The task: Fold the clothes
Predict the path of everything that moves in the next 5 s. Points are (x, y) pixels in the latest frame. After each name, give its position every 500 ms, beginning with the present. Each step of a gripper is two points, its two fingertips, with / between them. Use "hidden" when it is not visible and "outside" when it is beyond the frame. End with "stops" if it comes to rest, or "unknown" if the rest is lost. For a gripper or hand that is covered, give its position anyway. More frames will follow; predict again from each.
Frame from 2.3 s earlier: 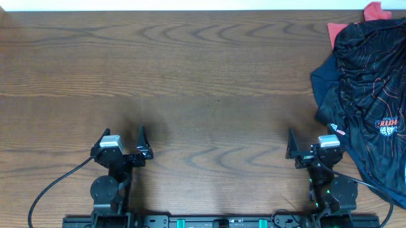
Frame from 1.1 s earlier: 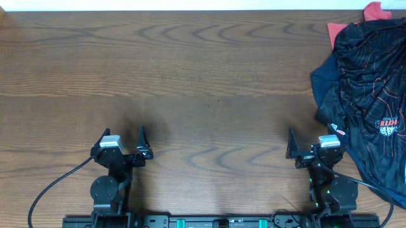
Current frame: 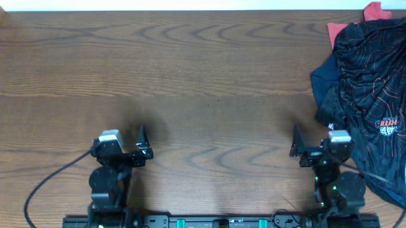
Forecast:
black patterned jersey: (373, 101) (373, 101) (373, 101) (373, 101) (373, 101) (365, 92) (328, 85) (311, 89) (310, 90) (311, 89) (298, 79)
robot's left gripper: (112, 131)/(144, 127) (110, 122)/(142, 116) (110, 124)/(143, 117) (110, 124)/(143, 118) (110, 124)/(143, 118) (110, 124)/(143, 117) (110, 122)/(143, 116) (111, 114)/(142, 105) (155, 126)/(180, 118) (192, 124)/(205, 118) (157, 80)/(158, 80)
robot's right gripper: (298, 126)/(335, 125) (295, 111)/(330, 109) (308, 103)/(336, 105) (314, 111)/(330, 113) (323, 117)/(323, 117) (287, 88)/(287, 88) (175, 98)/(175, 98) (214, 87)/(245, 71) (287, 94)/(326, 92) (290, 95)/(329, 94) (291, 98)/(329, 97)

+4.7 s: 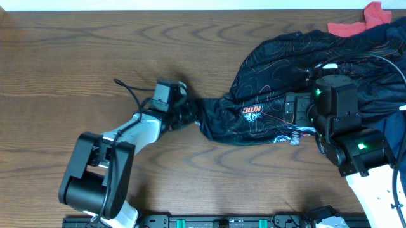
black patterned jersey: (311, 89) (260, 80) (203, 82) (203, 82) (203, 82) (202, 83) (195, 87) (189, 91) (187, 93) (187, 95) (183, 97)
robot's left gripper: (200, 112)/(201, 112) (96, 49)/(102, 40) (129, 102)/(144, 79) (189, 132)/(212, 119) (202, 125)/(212, 120) (190, 131)/(190, 131) (103, 148)/(117, 126) (141, 159)/(160, 142) (163, 139)/(170, 133) (154, 159)/(154, 159) (110, 153)/(111, 152)
robot's right gripper: (290, 95)/(329, 95) (293, 97)/(332, 97) (294, 99)/(333, 99) (294, 102)/(333, 102) (294, 104)/(333, 104) (296, 106)/(334, 106) (303, 108)/(342, 109) (303, 111)/(342, 112) (303, 112)/(342, 113) (302, 114)/(341, 115) (278, 119)/(309, 122)

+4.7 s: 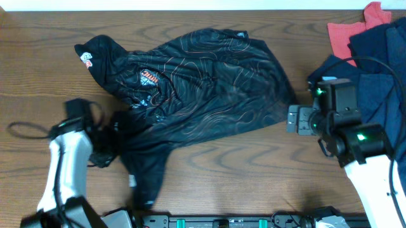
black patterned jersey: (184, 97) (182, 98) (179, 99) (189, 93) (200, 86) (214, 91) (214, 79) (206, 61) (211, 76) (215, 90) (214, 88)
robot's left gripper: (121, 150)/(122, 150) (110, 153)/(110, 153) (110, 153)/(110, 153) (110, 154)/(111, 153) (100, 111)/(100, 111) (61, 67)/(61, 66) (81, 16)/(82, 16) outside (90, 55)/(90, 55) (119, 125)/(120, 125) (116, 138)/(116, 138)
robot's right gripper: (291, 112)/(328, 113) (273, 119)/(301, 126) (274, 117)/(287, 122) (282, 127)/(282, 127) (332, 71)/(332, 71) (380, 60)/(380, 60) (329, 23)/(329, 23) outside (346, 63)/(346, 63) (324, 132)/(324, 132) (315, 142)/(315, 142)

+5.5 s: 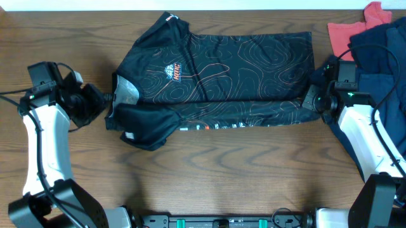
robot's left gripper: (106, 102)/(107, 102) (120, 100)/(128, 94) (128, 119)/(139, 112) (140, 118)/(141, 118) (125, 79)/(126, 78) (122, 69)/(123, 68) (117, 99)/(129, 90) (115, 114)/(127, 105) stops
robot's right gripper: (314, 101)/(314, 101) (313, 93)/(313, 93) (313, 96)/(313, 96) (313, 96)/(313, 96) (314, 89)/(314, 89) (310, 80)/(316, 83) (303, 93)/(318, 99) (322, 99)/(322, 99) (329, 103)/(329, 103) (361, 105)/(361, 105) (360, 99)/(366, 104)

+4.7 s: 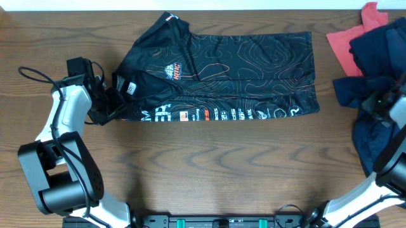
black patterned jersey: (214, 76) (214, 76) (214, 76) (214, 76) (214, 76) (214, 80) (216, 110) (217, 115) stops
robot's left gripper: (114, 115)/(127, 107) (114, 117)/(128, 107) (106, 116)/(123, 105) (108, 116)/(123, 106) (113, 118)/(121, 113) (119, 126)/(119, 126) (112, 158)/(113, 158) (102, 161)/(112, 154) (101, 86)/(128, 73) (136, 61)/(163, 61) (140, 63)/(162, 63)
robot's right gripper: (376, 110)/(376, 110) (346, 93)/(354, 100) (311, 100)/(329, 106) (304, 105)/(320, 109) (313, 106)/(318, 107) (319, 117)/(319, 117) (326, 146)/(326, 146) (324, 127)/(344, 136) (319, 109)/(341, 117) (316, 112)/(338, 119) (317, 112)/(338, 119)

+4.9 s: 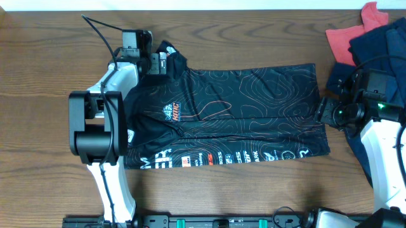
black patterned jersey: (217, 115) (217, 115) (217, 115) (217, 115) (217, 115) (216, 122) (215, 129) (214, 136) stops
robot's left gripper: (138, 61)/(163, 62) (151, 65)/(151, 65) (149, 73)/(149, 73) (151, 80)/(151, 79) (151, 81)/(152, 80) (151, 82)/(152, 82) (147, 89)/(147, 89) (131, 113)/(132, 113) (128, 129)/(129, 128) (113, 150)/(138, 142) (137, 119)/(161, 113)
robot's right gripper: (316, 112)/(338, 119) (322, 101)/(337, 107) (312, 76)/(330, 82) (304, 65)/(321, 69) (301, 61)/(310, 63) (310, 69)/(310, 69) (326, 75)/(326, 75) (333, 106)/(333, 106) (334, 120)/(334, 120) (331, 124)/(337, 125) (330, 123)/(337, 125)

